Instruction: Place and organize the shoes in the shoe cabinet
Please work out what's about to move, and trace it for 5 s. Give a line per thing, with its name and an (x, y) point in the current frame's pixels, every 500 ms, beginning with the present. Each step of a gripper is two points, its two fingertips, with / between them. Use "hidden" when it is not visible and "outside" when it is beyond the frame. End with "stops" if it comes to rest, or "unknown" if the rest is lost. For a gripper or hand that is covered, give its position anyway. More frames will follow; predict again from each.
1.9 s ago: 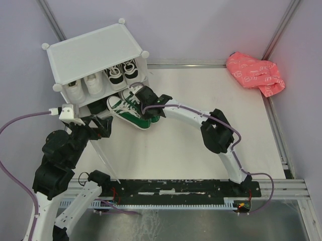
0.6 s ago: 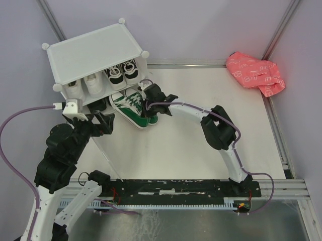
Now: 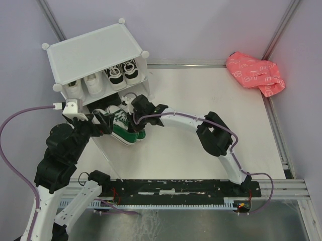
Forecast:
green sneaker: (115, 127) (132, 113) (133, 110) stops
green sneaker: (126, 123) (145, 111) (147, 108) (143, 106) stops
robot's left gripper: (94, 114)/(113, 114) (92, 115)/(111, 114) (93, 114)/(112, 113) (93, 114)/(112, 113) (91, 115)/(111, 113) (74, 100)/(94, 96) (74, 102)/(93, 95) (77, 102)/(92, 96) (83, 116)/(92, 113) (78, 122)/(86, 117) (76, 122)/(90, 117)
robot's right gripper: (129, 131)/(129, 131) (148, 118)/(148, 118) (147, 116)/(147, 116) (142, 115)/(142, 115) (136, 112)/(145, 110) (125, 107)/(137, 101) (104, 131)/(114, 123) (105, 135)/(114, 128) (113, 127)/(124, 121) (115, 130)/(125, 120) (107, 124)/(118, 115)

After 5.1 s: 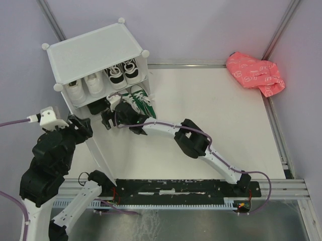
robot's left gripper: (74, 123)/(89, 118) (75, 117)/(90, 114) (87, 111)/(99, 109) (104, 106)/(114, 105) (106, 108)/(124, 105) (107, 104)/(124, 102) (103, 105)/(118, 103) (106, 89)/(122, 87) (104, 94)/(121, 94) (98, 95)/(114, 95) (92, 97)/(109, 97)
robot's right gripper: (102, 122)/(114, 114) (103, 124)/(115, 116) (116, 116)/(128, 105) (150, 95)/(165, 90) (155, 101)/(169, 98) (156, 103)/(168, 101) (156, 106)/(168, 104) (153, 108)/(165, 104) (150, 111)/(163, 105) (145, 88)/(156, 82) (145, 84)/(148, 82)

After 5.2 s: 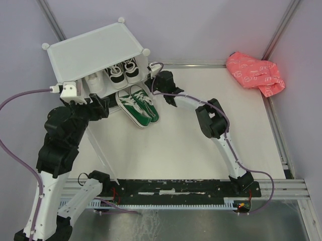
green sneaker: (132, 109) (134, 112) (138, 117) (144, 123) (147, 127) (147, 127) (150, 128) (160, 135) (169, 141) stops
green sneaker: (145, 104) (147, 108) (152, 114) (158, 120) (162, 124) (163, 124) (165, 125) (174, 129) (183, 132) stops
white shoe cabinet: (98, 69) (102, 71) (110, 73) (120, 76) (125, 79) stops
translucent cabinet door: (92, 140) (92, 141) (95, 143) (99, 147) (103, 149) (105, 149) (106, 149) (106, 149) (106, 149) (105, 149) (104, 150)
black shoe: (93, 98) (96, 99) (102, 101) (110, 104) (114, 107) stops
black shoe: (108, 92) (110, 94) (116, 97) (125, 100) (130, 103) stops
robot's left gripper: (90, 98)/(108, 97) (87, 100)/(104, 99) (87, 102)/(104, 100) (87, 102)/(104, 100) (89, 104)/(106, 103) (92, 111)/(108, 110) (89, 115)/(105, 114) (88, 117)/(104, 115) (88, 118)/(103, 116) (83, 125)/(97, 122) (80, 126)/(94, 122)
robot's right gripper: (146, 82)/(146, 82) (150, 88)/(150, 88) (160, 94)/(160, 94) (166, 98)/(166, 98) (173, 110)/(180, 106) (160, 134)/(168, 128) (155, 137)/(163, 133) (164, 136)/(164, 136) (177, 146)/(185, 141) (146, 136)/(159, 127) (120, 136)/(132, 128)

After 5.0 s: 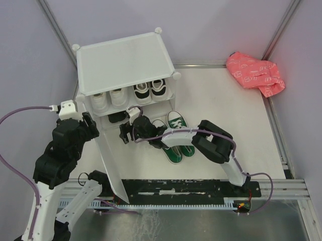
black shoe: (115, 107) (115, 107) (115, 107) (114, 107) (112, 108) (109, 109) (106, 109) stops
black shoe: (131, 103) (131, 103) (131, 103) (131, 103) (131, 103) (131, 103) (131, 103) (130, 103) (129, 103) (125, 104) (124, 103)
robot's right gripper: (120, 136)/(132, 128) (112, 130)/(125, 122) (108, 123)/(122, 115) (114, 117)/(120, 114) (112, 119)/(119, 116) (107, 125)/(113, 120) (108, 138)/(119, 128) (124, 126)/(138, 118) (125, 113)/(138, 107) (126, 112)/(133, 109) (122, 120)/(134, 114)

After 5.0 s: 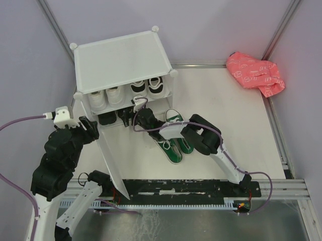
green sneaker: (167, 141) (167, 141) (167, 141) (167, 141) (167, 141) (167, 141) (160, 139) (149, 129) (146, 114) (144, 106) (143, 103)
green sneaker: (180, 131) (180, 131) (180, 131) (180, 131) (180, 131) (179, 132) (171, 130) (161, 120) (158, 107) (157, 100) (156, 99)
robot's right gripper: (121, 117)/(133, 112) (134, 129)/(147, 122) (177, 139)/(190, 133) (176, 147)/(186, 140) (174, 149)/(185, 142) (177, 149)/(182, 146) (173, 149)/(173, 149) (162, 133)/(162, 133) (158, 116)/(158, 116) (151, 108)/(157, 106) (146, 106)/(158, 102)

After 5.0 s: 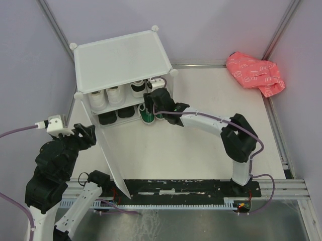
green sneaker: (143, 103) (142, 103) (142, 103) (140, 96) (138, 93) (136, 92) stops
green sneaker: (156, 99) (156, 99) (156, 99) (153, 92) (152, 89) (151, 87) (150, 86) stops
white shoe cabinet: (123, 77) (123, 77) (123, 77) (121, 72) (121, 69) (120, 68) stops
translucent cabinet door: (105, 147) (105, 147) (105, 147) (110, 142) (116, 137) (116, 135) (115, 134) (115, 134) (115, 134) (112, 135) (109, 137)
black shoe: (105, 108) (105, 108) (105, 108) (104, 104) (104, 102) (103, 100) stops
black shoe: (124, 103) (124, 103) (124, 103) (122, 98) (121, 95) (120, 93) stops
robot's left gripper: (79, 128)/(93, 125) (78, 128)/(93, 125) (78, 129)/(92, 125) (78, 129)/(92, 126) (77, 129)/(92, 126) (78, 130)/(92, 126) (77, 125)/(91, 122) (93, 95)/(106, 92) (113, 96)/(124, 95) (109, 101)/(120, 99) (105, 103)/(117, 101)
robot's right gripper: (146, 106)/(158, 102) (153, 129)/(166, 124) (151, 125)/(163, 120) (149, 118)/(161, 113) (149, 112)/(160, 109) (143, 113)/(154, 109) (144, 114)/(155, 110) (152, 98)/(165, 95) (151, 104)/(162, 101) (157, 98)/(160, 98) (155, 96)/(157, 95)

